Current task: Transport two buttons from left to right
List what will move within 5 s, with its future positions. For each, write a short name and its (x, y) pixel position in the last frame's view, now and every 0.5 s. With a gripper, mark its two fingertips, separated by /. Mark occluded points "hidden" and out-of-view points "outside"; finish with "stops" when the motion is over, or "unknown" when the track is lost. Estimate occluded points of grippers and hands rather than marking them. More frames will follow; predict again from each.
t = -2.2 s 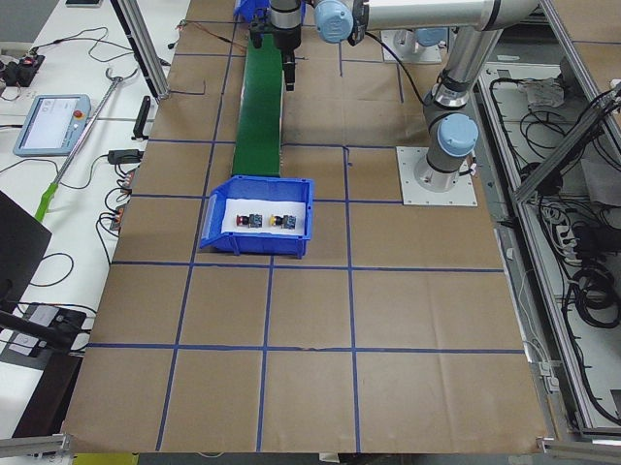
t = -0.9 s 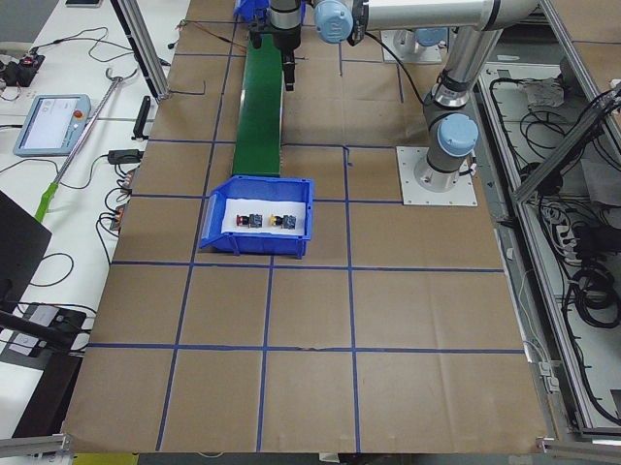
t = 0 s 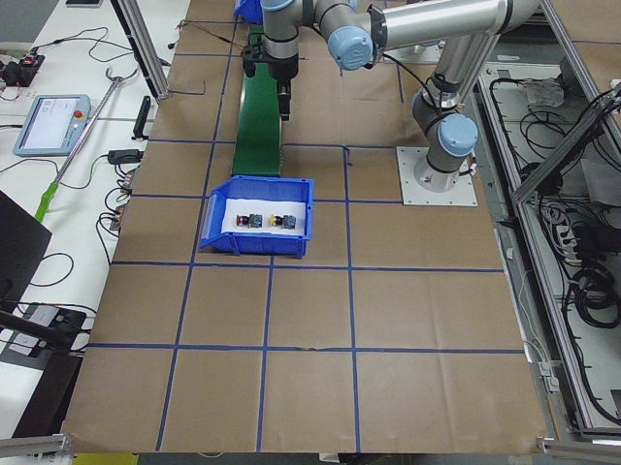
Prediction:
robot's left gripper: (285, 126)/(285, 103) (290, 172)/(291, 146) (288, 191)/(289, 165) (278, 208)/(279, 182) (275, 218)/(276, 193) (274, 226)/(275, 201) (275, 232)/(276, 208) (279, 233)/(280, 209) (282, 233)/(283, 210) (284, 230)/(284, 214) (283, 223)/(283, 213)

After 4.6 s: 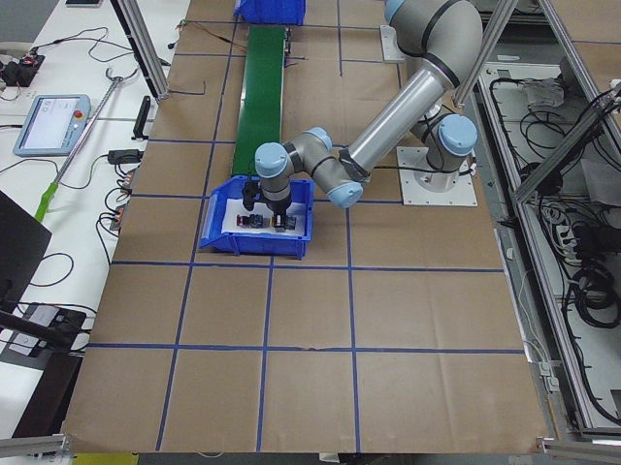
yellow push button: (283, 222) (283, 214) (281, 203) (277, 188) (261, 147) (256, 128) (255, 130) (257, 129) (258, 127) (259, 126) hidden
robot's left gripper: (284, 229)/(284, 215) (283, 222)/(283, 212) (282, 210)/(282, 198) (277, 196)/(276, 185) (263, 154)/(262, 145) (259, 136)/(258, 128) (256, 136)/(257, 129) (259, 137)/(260, 129) (254, 138)/(255, 120) (254, 133)/(254, 113) (252, 163)/(253, 140)

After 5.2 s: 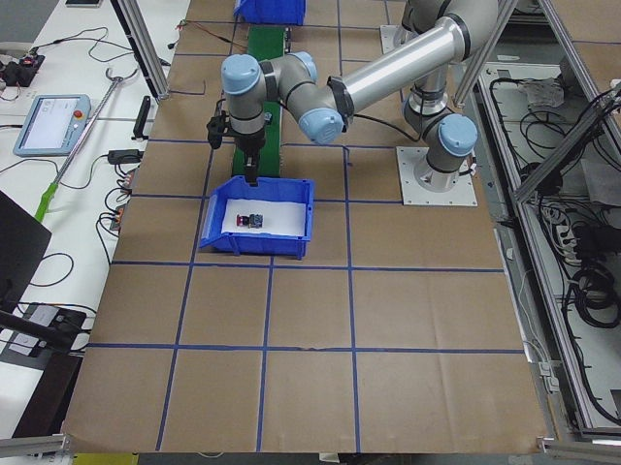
yellow push button: hidden hidden hidden hidden (261, 100) (261, 97) (262, 93) (262, 89) (262, 85) (263, 82) (263, 79)
red push button: (249, 221) (249, 221) (249, 221) (249, 221) (249, 221) (250, 215) (252, 205) (254, 195) (255, 176) (256, 151) (256, 136)
robot's left gripper: (253, 176)/(255, 152) (263, 210)/(265, 184) (265, 223)/(267, 199) (257, 231)/(259, 208) (251, 233)/(253, 211) (250, 227)/(251, 215) (249, 224)/(250, 214) (251, 208)/(252, 197) (257, 189)/(258, 178) (257, 158)/(258, 147) (258, 139)/(257, 129)

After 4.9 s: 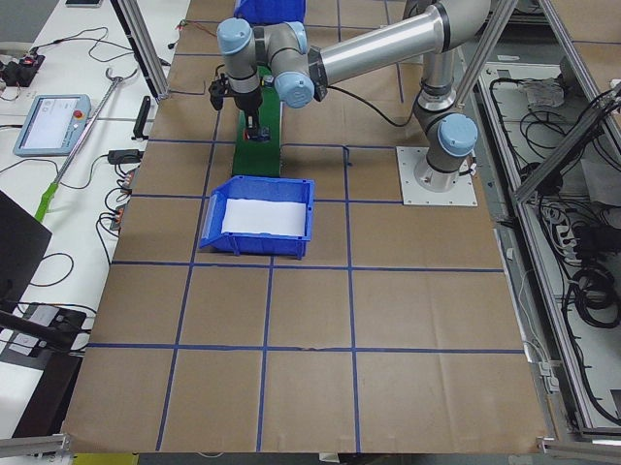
yellow push button: (263, 79) hidden hidden hidden hidden (264, 60) (264, 57) (265, 54) (266, 50) (266, 47) (266, 44)
red push button: (257, 134) (254, 140) (251, 145) (252, 145) (252, 145) (253, 142) (253, 137) (253, 133) (254, 128) (255, 124) (255, 120)
robot's left gripper: (257, 140)/(257, 131) (254, 144)/(253, 135) (252, 153)/(251, 144) (251, 152)/(251, 144) (250, 150)/(249, 134) (254, 129)/(254, 109) (270, 101)/(271, 81) (284, 91)/(285, 72) stops
robot's right gripper: outside outside outside outside outside outside outside outside (271, 19)/(271, 6) (268, 38)/(268, 25) (270, 51)/(271, 38)

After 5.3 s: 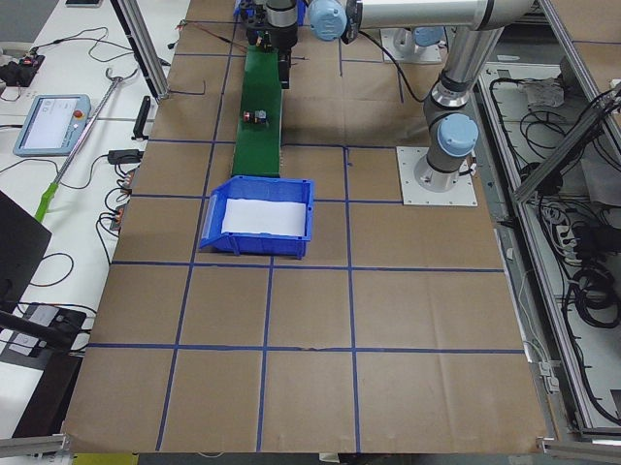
red push button: (255, 117) (255, 113) (256, 109) (256, 105) (257, 101) (257, 97) (257, 94) (257, 90) (258, 86) (258, 81) (258, 78)
robot's right gripper: (271, 52)/(271, 41) (265, 36)/(265, 29) outside outside outside (288, 0)/outside (292, 9)/(292, 5) (291, 7)/outside outside outside outside

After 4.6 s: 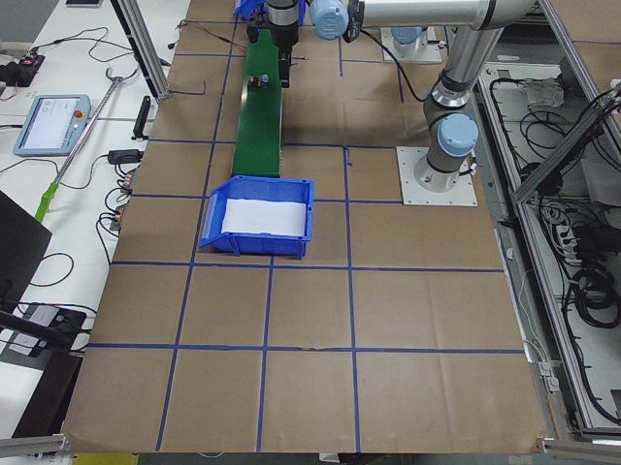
red push button: (258, 80) (258, 78) (259, 75) (259, 72) (259, 68) (259, 65) (260, 62) (260, 58) (260, 55) (260, 52) (260, 48)
robot's right gripper: outside outside outside outside outside outside (275, 10)/outside (268, 26)/(271, 14) (263, 44)/(265, 31) (265, 52)/(267, 39) (266, 57)/(269, 44)

